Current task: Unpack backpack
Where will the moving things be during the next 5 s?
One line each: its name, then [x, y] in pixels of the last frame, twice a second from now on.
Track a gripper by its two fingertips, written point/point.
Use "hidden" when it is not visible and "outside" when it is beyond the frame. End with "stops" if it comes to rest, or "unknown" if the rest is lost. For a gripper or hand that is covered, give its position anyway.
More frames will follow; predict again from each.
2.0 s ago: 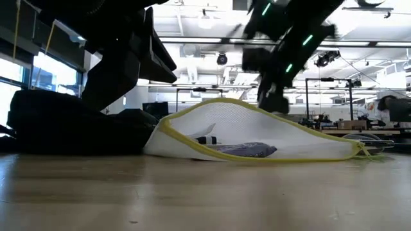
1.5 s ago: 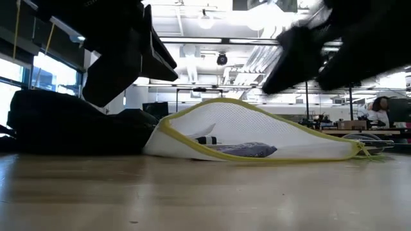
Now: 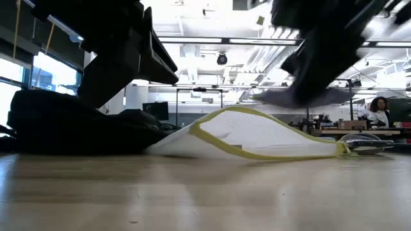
white mesh pouch with yellow trim: [245, 137] [245, 137] [245, 137] [245, 137] [245, 137] [245, 137] [245, 137] [243, 138] [236, 137] [228, 133] [228, 133]
purple patterned packet: [303, 98] [286, 32] hidden hidden hidden hidden hidden hidden hidden hidden hidden
robot's left gripper: [176, 61]/[177, 69] [180, 59]/[181, 67] [182, 58]/[183, 67] [192, 69]/[193, 77] [186, 63]/[186, 71] [181, 47]/[182, 55] [192, 57]/[195, 64] [191, 87]/[194, 93] stops
robot's right gripper: [298, 105]/[297, 105] [259, 63]/[260, 63] [243, 124]/[243, 124] [244, 131]/[244, 130] [255, 112]/[256, 109] [260, 63]/[260, 68] [260, 119]/[257, 121] [239, 138]/[238, 136] [228, 158]/[224, 145] [191, 142]/[193, 127] [206, 144]/[206, 143]

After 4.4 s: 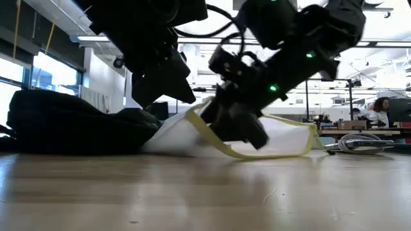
white mesh pouch with yellow trim: [228, 133] [228, 133] [229, 136] [230, 137] [230, 137] [230, 137] [230, 137] [230, 137] [230, 136] [233, 136] [240, 138]
white soft packet: hidden hidden [298, 83] [256, 41] [216, 94] [204, 116] hidden hidden hidden hidden hidden
small flat cardboard box: [220, 149] [223, 148] [224, 148] [225, 148] [225, 148] [225, 148] [225, 148] [225, 148] [225, 148] [232, 149] [250, 150]
robot's left gripper: [192, 85]/[194, 91] [191, 85]/[194, 90] [190, 84]/[193, 89] [190, 83]/[193, 89] [191, 81]/[193, 87] [193, 80]/[195, 86] [192, 80]/[194, 85] [190, 73]/[192, 79] [191, 79]/[194, 85] [174, 85]/[177, 91] [173, 90]/[176, 95]
robot's right gripper: [195, 143]/[196, 126] [201, 147]/[201, 145] [273, 114]/[273, 114] [265, 28]/[265, 28] [221, 101]/[221, 101] [210, 117]/[211, 116] [217, 113]/[222, 109] [259, 88]/[258, 91] [250, 124]/[248, 124] [212, 144]/[216, 140] [232, 151]/[235, 151]

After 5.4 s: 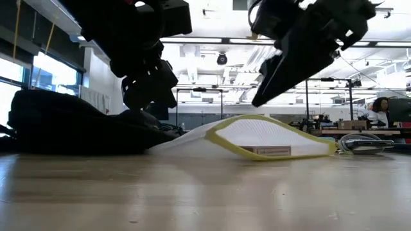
white mesh pouch with yellow trim: [245, 139] [250, 141] [255, 143] [260, 145] [258, 138] [256, 132] [255, 133] [255, 134] [255, 135] stops
small flat cardboard box: [264, 151] [264, 152] [264, 152] [265, 153] [276, 152] [285, 152] [288, 152] [291, 152] [293, 151] [292, 146] [280, 138]
robot's right gripper: [265, 100]/[256, 107] [284, 150]/[271, 148] [335, 107]/[305, 119] [290, 160]/[266, 151] [258, 148]/[250, 135] [253, 138]/[244, 128] [278, 147]/[258, 141] [289, 144]/[265, 143] [300, 156]/[271, 153] [298, 164]/[272, 160] [302, 122]/[276, 126]

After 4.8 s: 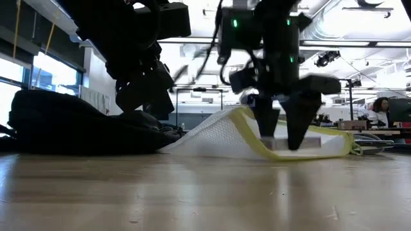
white mesh pouch with yellow trim: [257, 136] [258, 137] [259, 139] [259, 140] [259, 140] [259, 140] [259, 139] [254, 135] [245, 127] [246, 128] [254, 142]
small flat cardboard box: [291, 143] [264, 131] [237, 120] [215, 110] hidden hidden hidden hidden hidden hidden hidden
robot's right gripper: [295, 149]/[271, 146] [406, 1]/[331, 56] [234, 71]/[232, 73] [203, 121]/[213, 124] [186, 110]/[201, 116] [219, 74]/[225, 77] [310, 62]/[279, 103] [244, 121]/[261, 122] [233, 143]/[246, 141] [232, 49]/[251, 36] [240, 89]/[244, 69]

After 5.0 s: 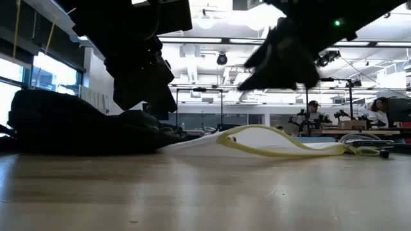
white mesh pouch with yellow trim: [254, 142] [254, 138] [261, 126] [295, 85] [290, 126] [290, 131] [291, 148] [296, 143] [305, 133] [297, 131] [297, 135]
black charger with white label: [227, 143] hidden hidden hidden [297, 150] [313, 148] [313, 148] [318, 147] [329, 147] [317, 146] [318, 147]
white USB charger: hidden hidden hidden hidden [259, 148] [262, 148] [262, 148] [265, 147] [272, 147] stops
robot's right gripper: [240, 89]/[244, 69] [270, 133]/[258, 114] [244, 122]/[244, 117] [244, 22]/[244, 22] [244, 100]/[244, 100] [237, 75]/[238, 66] [383, 134]/[343, 144] [350, 156]/[345, 148] [345, 137]/[343, 126] [315, 145]/[314, 134] [315, 156]/[317, 151]

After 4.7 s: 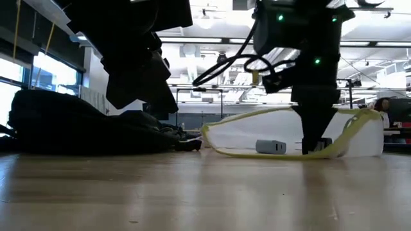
white mesh pouch with yellow trim: [295, 133] [297, 137] [301, 150] [301, 150] [301, 150] [301, 150] [301, 150] [300, 150] [300, 143] [305, 122] [297, 121]
black charger with white label: [317, 147] [319, 147] [352, 112] [240, 87] [230, 132] [230, 132] [229, 132] [229, 132] [229, 132] hidden hidden
white USB charger: [271, 147] [271, 147] [271, 147] [271, 147] [271, 147] [271, 147] [271, 147] [270, 147] [270, 147] [273, 148] [281, 150]
robot's left gripper: [174, 95]/[177, 100] [175, 95]/[178, 101] [176, 95]/[178, 101] [138, 74]/[138, 80] [139, 63]/[140, 69] [143, 73]/[144, 79] [180, 99]/[180, 106] [232, 133]/[229, 141] [226, 142]/[226, 142] [244, 77]/[244, 77] [252, 84]/[252, 84]
robot's right gripper: [311, 149]/[312, 141] [320, 156]/[320, 152] [366, 107]/[350, 115] [238, 89]/[238, 91] [221, 131]/[227, 133] [225, 113]/[235, 114] [274, 56]/[275, 74] [294, 41]/[295, 64] [315, 29]/[311, 61] [342, 73]/[317, 110] [286, 114]/[293, 116]

